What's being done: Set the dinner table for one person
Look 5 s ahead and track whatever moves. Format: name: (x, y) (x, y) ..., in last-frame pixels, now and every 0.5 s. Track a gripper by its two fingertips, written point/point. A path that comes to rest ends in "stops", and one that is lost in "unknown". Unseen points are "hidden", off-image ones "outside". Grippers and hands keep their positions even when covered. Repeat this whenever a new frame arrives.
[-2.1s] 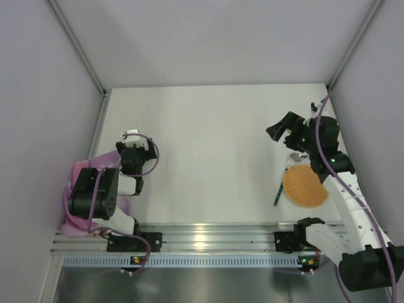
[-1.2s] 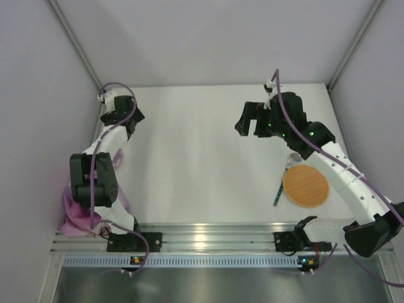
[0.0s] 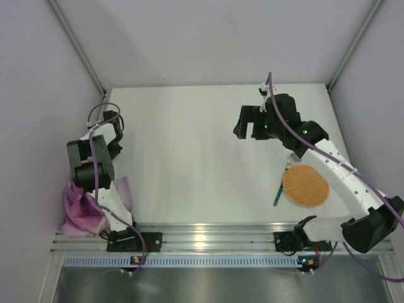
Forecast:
purple printed placemat: (95, 199) (109, 189) (144, 164) (164, 150) (165, 150) (171, 151) (190, 156) (204, 162) (209, 165) stops
robot's left gripper: (107, 162)/(110, 160) (123, 156)/(123, 156) (203, 119)/(203, 119) (222, 124)/(237, 114) (165, 99)/(180, 84) (151, 132)/(167, 118) (151, 140)/(168, 128) (154, 149)/(170, 139) (152, 148)/(169, 139) (148, 155)/(167, 146) (147, 156)/(165, 147)
robot's right gripper: (235, 131)/(257, 130) (241, 138)/(264, 138) (252, 139)/(276, 138) (246, 144)/(270, 143) (218, 163)/(235, 166) (214, 167)/(215, 167) (258, 168)/(258, 168) (264, 180)/(265, 181) (272, 124)/(293, 130) (295, 123)/(311, 130) (300, 127)/(311, 132)

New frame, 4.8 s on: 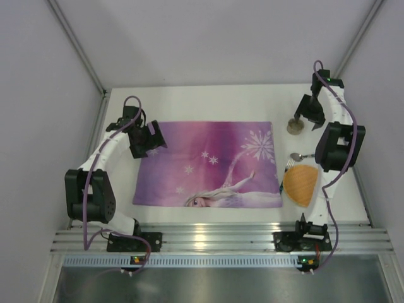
small beige cup: (295, 126) (295, 126) (292, 120) (242, 122) (247, 134) (248, 137) stops
spoon with teal handle: (312, 156) (312, 156) (312, 156) (312, 156) (312, 156) (312, 156) (312, 156) (312, 156) (311, 151) (302, 136) (266, 155)
robot's left gripper: (147, 156)/(166, 147) (144, 158)/(163, 149) (144, 157)/(163, 148) (145, 156)/(163, 148) (145, 160)/(164, 152) (148, 164)/(166, 156) (151, 167)/(169, 159) (150, 168)/(169, 160) (150, 168)/(168, 160) (152, 166)/(171, 159) (157, 164)/(174, 156)
robot's right gripper: (299, 124)/(313, 130) (300, 129)/(305, 132) (298, 124)/(298, 124) (249, 125)/(249, 126) (249, 141)/(260, 143) (277, 134)/(292, 140) (315, 152)/(328, 162) (305, 153)/(317, 163) (309, 153)/(310, 154) (300, 138)/(300, 139) (255, 170)/(255, 171)

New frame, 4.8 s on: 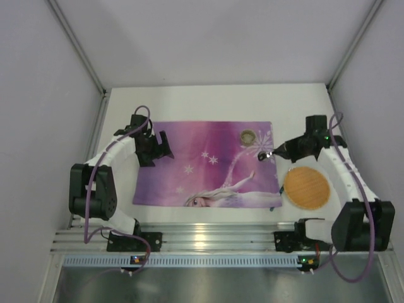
spoon with teal handle: (278, 151) (242, 165) (238, 174) (237, 179) (237, 179) (237, 181) (239, 186) (240, 190) (240, 189) (243, 188) (242, 183)
robot's right gripper: (276, 152)/(276, 153) (239, 165)/(239, 167) (217, 128)/(230, 143) (238, 161)/(250, 159) (230, 164)/(239, 161) (236, 173)/(245, 171) (239, 183)/(249, 183) (241, 188)/(252, 187) (238, 191)/(248, 186) (243, 188)/(247, 186) (245, 185)/(247, 184)

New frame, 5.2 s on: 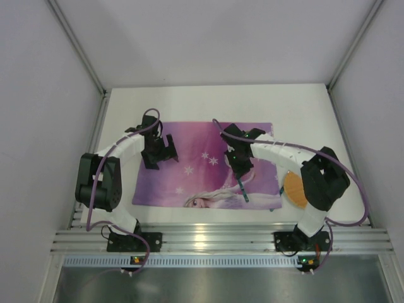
round orange woven plate: (307, 188) (307, 188) (307, 188) (307, 188) (307, 188) (307, 188) (306, 185) (307, 164) (309, 159) (311, 148) (308, 131)
fork with teal handle: (282, 189) (282, 189) (282, 189) (282, 189) (282, 189) (282, 189) (283, 186) (287, 163) (288, 162) (294, 160) (294, 160)
robot's left gripper: (159, 168)/(177, 161) (159, 168)/(178, 161) (159, 169)/(177, 162) (162, 168)/(180, 161) (163, 170)/(181, 163) (165, 177)/(183, 171) (166, 178)/(184, 172) (169, 177)/(189, 172) (173, 175)/(192, 171) stops
robot's right gripper: (237, 177)/(239, 177) (232, 179)/(234, 180) (233, 178)/(243, 180) (288, 164)/(302, 173) (317, 183)/(328, 197) (322, 194)/(332, 209) (317, 190)/(325, 204) (320, 179)/(321, 181) (322, 173)/(323, 176) (328, 152)/(329, 153) (329, 139)/(330, 139)

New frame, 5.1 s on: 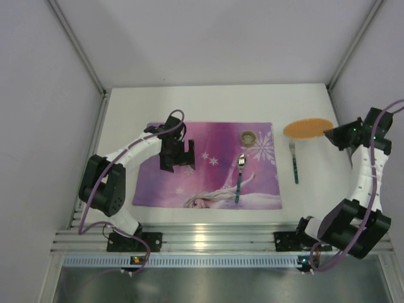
round orange woven plate: (308, 128) (263, 137) (218, 156) (200, 166) (200, 168) stops
robot's left gripper: (174, 171)/(194, 168) (156, 155)/(177, 149) (135, 162)/(156, 152) (134, 166)/(155, 154) (136, 167)/(156, 156) (142, 173)/(162, 161) (143, 172)/(162, 161) (145, 164)/(166, 155) (196, 132)/(218, 135) (226, 141)/(246, 151) (231, 147)/(246, 156)
robot's right gripper: (325, 133)/(326, 133) (249, 120)/(250, 120) (213, 150)/(213, 150) (218, 162)/(220, 163) (226, 154)/(236, 156) (293, 153)/(306, 160) (292, 162)/(302, 167) (291, 163)/(292, 164) (265, 126)/(266, 127) (248, 136)/(249, 137) (244, 138)/(245, 138)

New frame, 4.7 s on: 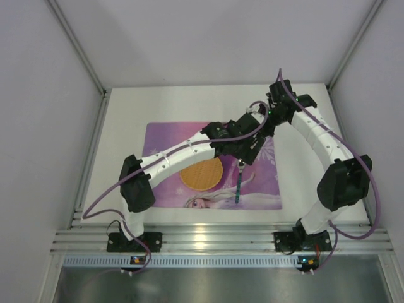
fork with teal handle: hidden (247, 130) (249, 132) hidden hidden hidden hidden (167, 165) stops
robot's left gripper: (231, 147)/(250, 157) (231, 147)/(240, 155) (231, 150)/(233, 152) (231, 148)/(233, 150) (183, 145)/(186, 146) (167, 166)/(170, 166) (167, 176)/(170, 176) (157, 184)/(168, 183) (153, 152)/(170, 149) (129, 157)/(147, 154) (134, 154)/(148, 152)
robot's right gripper: (246, 137)/(247, 137) (243, 141)/(244, 141) (241, 144)/(242, 144) (228, 132)/(244, 142) (269, 99)/(284, 113) (268, 117)/(282, 131) (267, 118)/(281, 131) (267, 119)/(281, 133) (264, 109)/(278, 122) (278, 116)/(297, 124) (283, 127)/(302, 137)

